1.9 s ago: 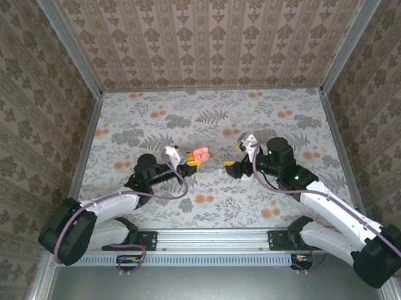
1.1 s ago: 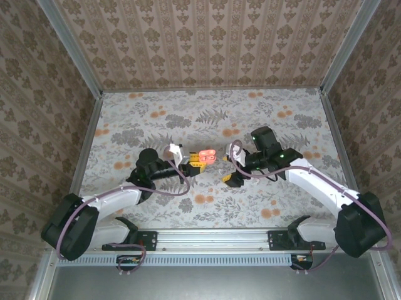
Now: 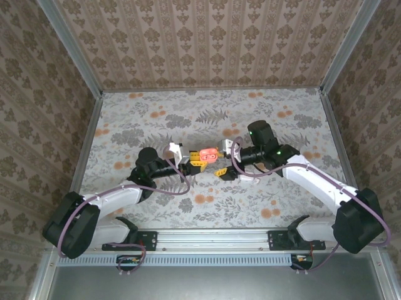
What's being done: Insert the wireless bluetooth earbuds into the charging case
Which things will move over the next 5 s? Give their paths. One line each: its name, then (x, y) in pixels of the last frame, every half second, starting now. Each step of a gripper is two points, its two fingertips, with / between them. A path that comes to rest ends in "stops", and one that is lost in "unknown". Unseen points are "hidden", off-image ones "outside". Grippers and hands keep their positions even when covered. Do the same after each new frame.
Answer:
robot's left gripper: (206, 158)/(206, 162) (205, 158)/(206, 162) (204, 159)/(205, 162) (204, 159)/(205, 163) (204, 160)/(205, 163) (204, 159)/(205, 163) (203, 160)/(204, 163) (203, 160)/(204, 163) (202, 160)/(203, 163) (198, 154)/(203, 167) (173, 144)/(189, 155)
robot's right gripper: (214, 173)/(213, 156) (214, 171)/(214, 153) (211, 169)/(210, 152) (213, 163)/(212, 146) (210, 162)/(209, 142) (208, 169)/(205, 153) (216, 167)/(214, 151) (209, 164)/(207, 153) (207, 163)/(206, 159) stops

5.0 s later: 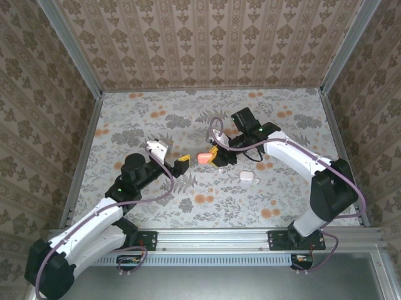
pink charging case: (205, 158) (196, 157) (189, 157) (187, 161) (190, 164) (192, 165) stops
robot's left gripper: (172, 143)/(188, 155) (141, 145)/(162, 147) (134, 149)/(156, 149) (133, 150)/(155, 150) (133, 150)/(155, 150) (135, 151)/(156, 150) (136, 150)/(157, 150) (137, 150)/(158, 151) (145, 153)/(164, 154) (154, 154)/(172, 156) (155, 154)/(174, 156)
robot's right gripper: (209, 162)/(209, 158) (199, 161)/(200, 158) (192, 160)/(194, 158) (190, 164)/(193, 163) (192, 168)/(195, 167) (194, 166)/(199, 165) (197, 164)/(205, 162) (199, 153)/(207, 150) (214, 149)/(224, 147) (235, 159)/(248, 159) (240, 165)/(256, 164)

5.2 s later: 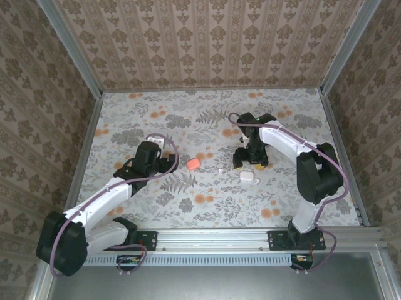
white charging case: (247, 176) (247, 176) (247, 176) hidden hidden hidden (199, 149) (193, 152) (190, 152) stops
robot's left gripper: (156, 155)/(174, 157) (156, 155)/(175, 158) (156, 156)/(175, 158) (156, 153)/(174, 156) (163, 150)/(177, 156) (176, 154)/(187, 164) (186, 153)/(195, 165) (185, 149)/(195, 159) (188, 150)/(194, 157) (191, 152)/(194, 155) (187, 149)/(190, 152)
robot's right gripper: (239, 169)/(255, 168) (239, 180)/(257, 178) (240, 179)/(253, 178) (239, 170)/(252, 170) (231, 154)/(242, 157) (218, 143)/(226, 148) (196, 150)/(203, 152) (189, 154)/(195, 155) (185, 155)/(192, 157) (186, 154)/(194, 155) (203, 144)/(212, 142)

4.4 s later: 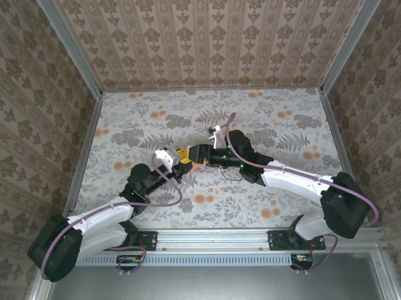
white charging case: (189, 151) (188, 151) (187, 151) (188, 151) (191, 153) (194, 156) (197, 161) (200, 166) (198, 168) stops
robot's left gripper: (190, 152)/(193, 155) (187, 150)/(190, 153) (186, 150)/(188, 152) (190, 153)/(191, 156) (192, 152)/(193, 156) (195, 155)/(196, 159) (194, 150)/(198, 162) (189, 153)/(196, 168) (192, 160)/(197, 175) (195, 165)/(198, 175) (196, 166)/(197, 172)
robot's right gripper: (185, 154)/(192, 156) (200, 145)/(208, 144) (209, 151)/(219, 139) (209, 165)/(211, 148) (202, 165)/(200, 149) (199, 162)/(197, 154) (200, 161)/(199, 157) (207, 165)/(207, 161) (207, 170)/(206, 166) (203, 168)/(202, 164) (203, 169)/(202, 165)

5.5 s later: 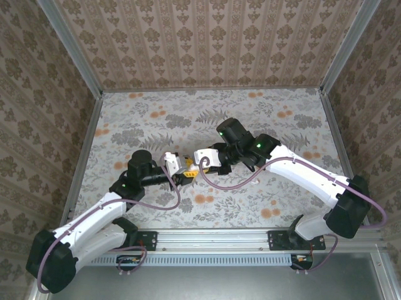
white charging case: (195, 169) (194, 168) (194, 167) (194, 166) (195, 162) (196, 164) (194, 161) (191, 159) (190, 159) stops
robot's left gripper: (196, 165)/(198, 173) (196, 167)/(197, 171) (196, 167)/(197, 171) (196, 166)/(197, 170) (194, 163)/(195, 167) (196, 166)/(197, 170) (193, 163)/(194, 167) (190, 162)/(192, 165) (189, 162)/(191, 165) stops
robot's right gripper: (202, 168)/(202, 164) (203, 170)/(201, 160) (202, 169)/(200, 158) (202, 166)/(201, 154) (201, 160)/(201, 149) (202, 148)/(204, 136) (207, 147)/(211, 136) (213, 151)/(222, 143) (219, 161)/(228, 158) (218, 162)/(228, 160) (218, 168)/(227, 167)

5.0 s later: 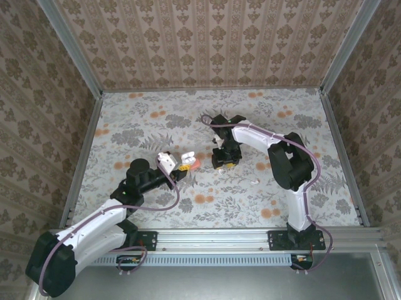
white charging case: (188, 159) (187, 158) (187, 158) (187, 158) (192, 155) (197, 153) (200, 148) (199, 146) stops
white earbud: (221, 171) (221, 171) (221, 172) (222, 171) (222, 160) (222, 149) (212, 146) (205, 144) hidden hidden hidden
robot's left gripper: (186, 162)/(189, 165) (186, 161)/(188, 164) (185, 161)/(187, 164) (186, 161)/(188, 164) (190, 158)/(192, 161) (196, 156)/(198, 159) (199, 150)/(202, 153) stops
robot's right gripper: (218, 168)/(227, 167) (218, 171)/(226, 169) (218, 170)/(225, 170) (219, 170)/(224, 170) (224, 162)/(228, 163) (223, 146)/(227, 147) (214, 143)/(218, 142) (205, 141)/(209, 140) (198, 143)/(201, 142) stops

